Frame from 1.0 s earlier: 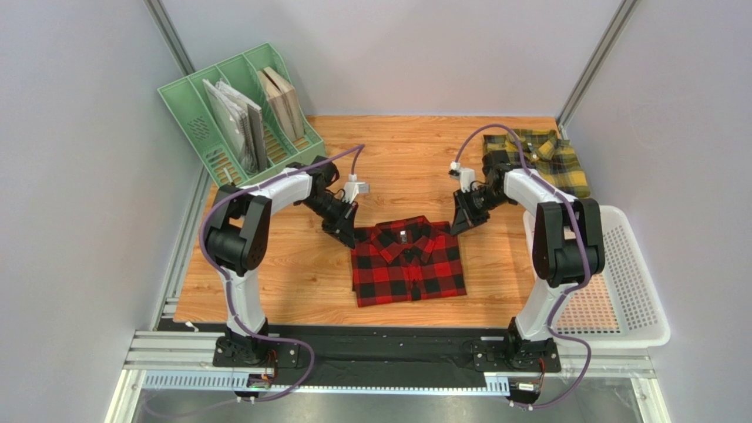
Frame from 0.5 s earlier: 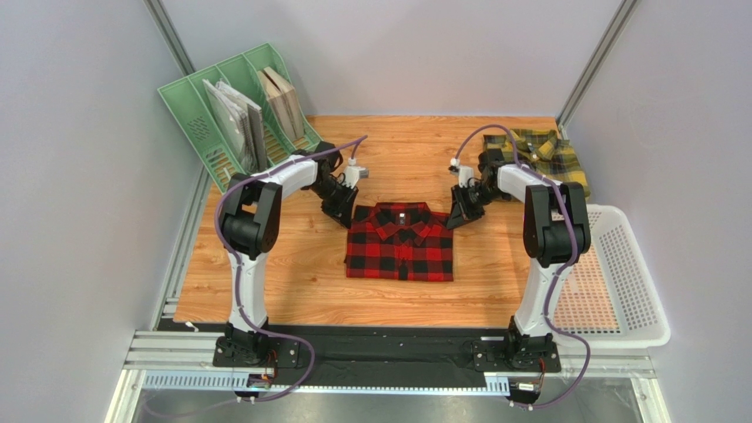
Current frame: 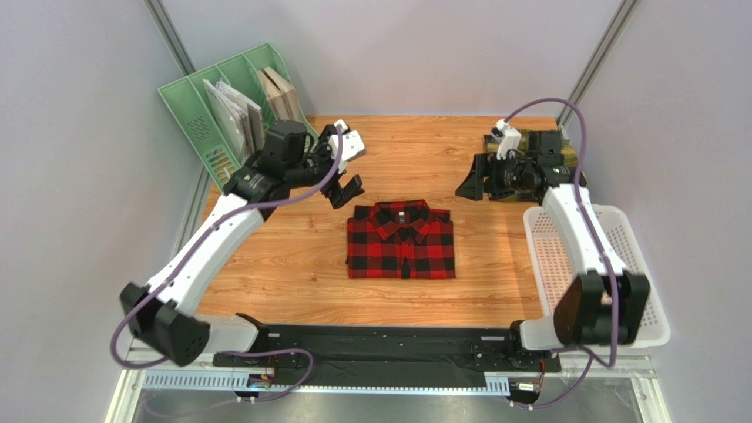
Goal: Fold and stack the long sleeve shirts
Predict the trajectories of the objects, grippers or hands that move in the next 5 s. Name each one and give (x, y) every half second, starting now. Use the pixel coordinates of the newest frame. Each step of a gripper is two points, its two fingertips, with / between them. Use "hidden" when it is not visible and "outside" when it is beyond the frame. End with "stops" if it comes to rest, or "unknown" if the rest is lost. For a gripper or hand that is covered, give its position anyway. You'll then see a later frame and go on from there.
red and black plaid shirt: (401, 242) (401, 242) (401, 241) (393, 229) (392, 226) (399, 222) (442, 189) (482, 152) (495, 143) (513, 141) (521, 149)
robot's left gripper: (346, 159)/(362, 189) (421, 247)/(418, 268) (437, 273)/(434, 282) (431, 250)/(431, 250) (430, 241)/(430, 241) (424, 239)/(424, 241) (390, 226)/(392, 258) (377, 240)/(381, 270) stops
robot's right gripper: (456, 193)/(477, 190) (457, 223)/(479, 232) (458, 224)/(478, 240) (443, 232)/(463, 247) (421, 222)/(438, 237) (420, 220)/(420, 220) (464, 164)/(464, 164) (495, 126)/(495, 126) (504, 122)/(504, 122) (527, 118)/(527, 118) (542, 128)/(542, 128)

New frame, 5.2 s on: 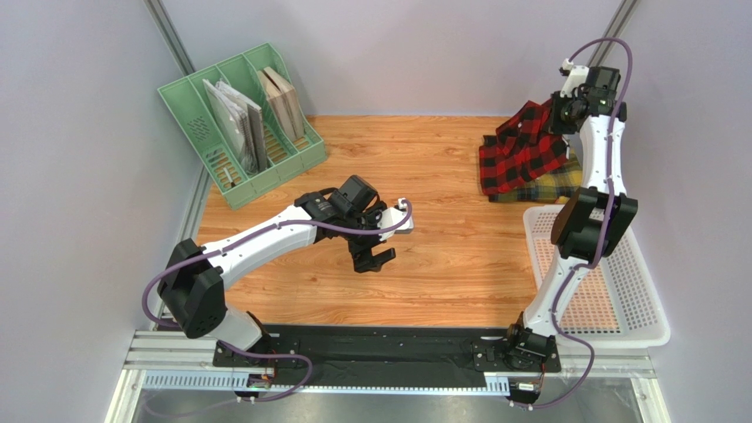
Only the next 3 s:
robot's left gripper: (375, 240)/(380, 270) (372, 244)/(377, 274) (363, 245)/(371, 272) (360, 243)/(369, 268) (351, 239)/(362, 262) (331, 195)/(349, 213) (310, 211)/(331, 228)
robot's right gripper: (547, 129)/(547, 129) (556, 149)/(556, 149) (556, 154)/(577, 152) (566, 133)/(567, 133) (564, 152)/(566, 152) (571, 98)/(607, 93) (456, 205)/(485, 191)

